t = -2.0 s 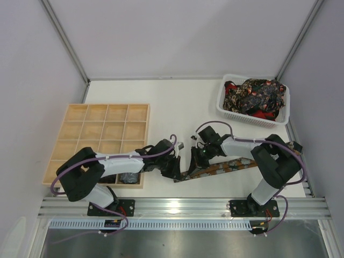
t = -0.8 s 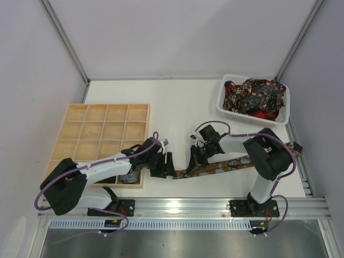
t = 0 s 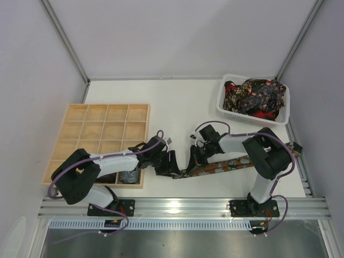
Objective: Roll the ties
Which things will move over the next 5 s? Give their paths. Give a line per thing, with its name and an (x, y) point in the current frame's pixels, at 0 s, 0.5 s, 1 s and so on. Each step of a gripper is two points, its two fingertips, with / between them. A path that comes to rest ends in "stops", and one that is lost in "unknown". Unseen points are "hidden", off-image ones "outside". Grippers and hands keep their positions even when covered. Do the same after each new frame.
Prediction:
robot's left gripper: (171, 175)/(180, 174) (175, 174)/(176, 174) (172, 170)/(172, 170) (176, 165)/(176, 165) (177, 165)/(177, 165) (177, 165)/(178, 165) (178, 164)/(179, 164) (180, 163)/(181, 163) (183, 164)/(184, 164) (187, 164)/(188, 164) (189, 164)/(195, 164)
robot's right gripper: (187, 172)/(187, 172) (186, 171)/(186, 171) (181, 169)/(181, 169) (179, 169)/(179, 169) (178, 168)/(178, 168) (183, 165)/(183, 165) (184, 163)/(184, 163) (183, 163)/(183, 163) (185, 164)/(185, 164) (190, 162)/(190, 162) (193, 163)/(193, 163)

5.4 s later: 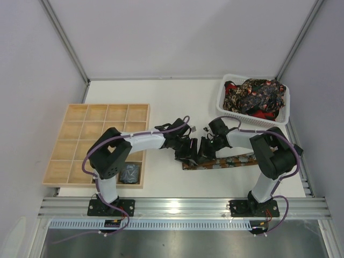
orange and grey patterned tie: (242, 160) (243, 160) (243, 160) (243, 160) (243, 160) (244, 160) (244, 160) (245, 161) (244, 161) (239, 162) (231, 163)
robot's left gripper: (189, 164)/(198, 164) (191, 162)/(199, 162) (193, 162)/(201, 162) (193, 163)/(201, 163) (193, 163)/(201, 163) (193, 160)/(202, 160) (180, 162)/(191, 160) (184, 167)/(194, 162) (190, 167)/(194, 165) (184, 166)/(185, 166) (173, 165)/(174, 165)
robot's right gripper: (195, 162)/(195, 162) (196, 158)/(196, 158) (196, 155)/(196, 155) (194, 157)/(194, 157) (195, 159)/(195, 159) (197, 161)/(197, 161) (199, 163)/(199, 163) (199, 164)/(199, 164) (199, 164)/(199, 164) (192, 166)/(192, 166) (179, 165)/(179, 165)

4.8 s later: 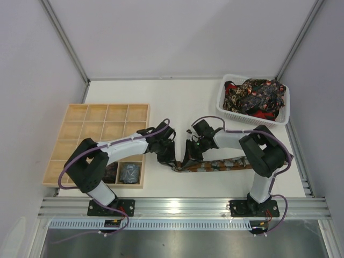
robot's left gripper: (174, 166)/(176, 166) (174, 162)/(176, 162) (183, 162)/(184, 162) (185, 163)/(187, 163) (189, 162)/(190, 162) (191, 164)/(197, 163) (191, 165)/(198, 165) (190, 165)/(198, 164) (190, 164)/(198, 164) (189, 162)/(199, 162) (179, 155)/(190, 154)
robot's right gripper: (182, 166)/(182, 166) (178, 164)/(178, 164) (182, 164)/(182, 164) (189, 159)/(189, 159) (194, 164)/(194, 164) (196, 163)/(196, 163) (198, 157)/(198, 157) (196, 159)/(196, 159) stops

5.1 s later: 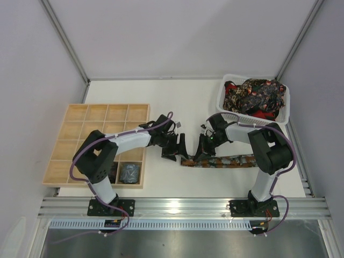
robot's left gripper: (177, 160)/(188, 158) (184, 161)/(188, 160) (182, 161)/(182, 161) (180, 161)/(180, 161) (186, 160)/(187, 160) (190, 160)/(191, 160) (193, 161)/(196, 160) (195, 161)/(201, 160) stops
robot's right gripper: (194, 160)/(194, 160) (194, 160)/(194, 160) (189, 162)/(189, 162) (183, 162)/(183, 162) (185, 162)/(185, 162) (190, 162)/(190, 162) (199, 155)/(199, 155) (201, 161)/(201, 161) (202, 154)/(202, 154) (200, 158)/(200, 158) (199, 158)/(199, 158)

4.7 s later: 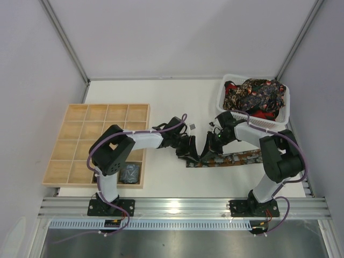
robot's left gripper: (194, 162)/(199, 161) (195, 161)/(201, 160) (187, 158)/(195, 158) (181, 160)/(190, 159) (177, 143)/(190, 150) (186, 147)/(192, 163) (187, 151)/(191, 168) (189, 154)/(191, 167) (189, 157)/(191, 164) (183, 148)/(189, 164) (167, 127)/(180, 134)
robot's right gripper: (200, 158)/(200, 158) (200, 158)/(200, 158) (200, 159)/(200, 159) (199, 158)/(199, 158) (202, 151)/(202, 151) (211, 146)/(211, 146) (212, 150)/(212, 150) (212, 149)/(212, 149) (213, 151)/(213, 151) (212, 152)/(212, 152) (192, 154)/(192, 154)

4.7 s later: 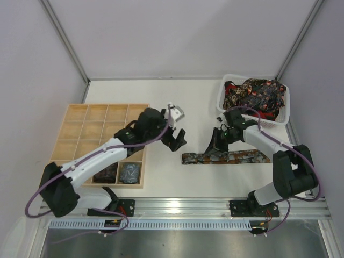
robot's left gripper: (174, 128)/(186, 142) (166, 137)/(178, 139) (170, 143)/(183, 142) (179, 155)/(190, 152) (187, 158)/(196, 153) (190, 162)/(195, 160) (191, 161)/(195, 159) (191, 161)/(196, 158) (190, 160)/(199, 156) (191, 156)/(200, 154) (192, 156)/(197, 154)
robot's right gripper: (205, 154)/(205, 154) (188, 153)/(188, 153) (192, 156)/(192, 156) (198, 154)/(198, 154) (198, 156)/(198, 156) (198, 155)/(198, 155) (200, 154)/(200, 154) (202, 158)/(202, 158) (203, 158)/(203, 158) (202, 155)/(202, 155) (202, 153)/(202, 153)

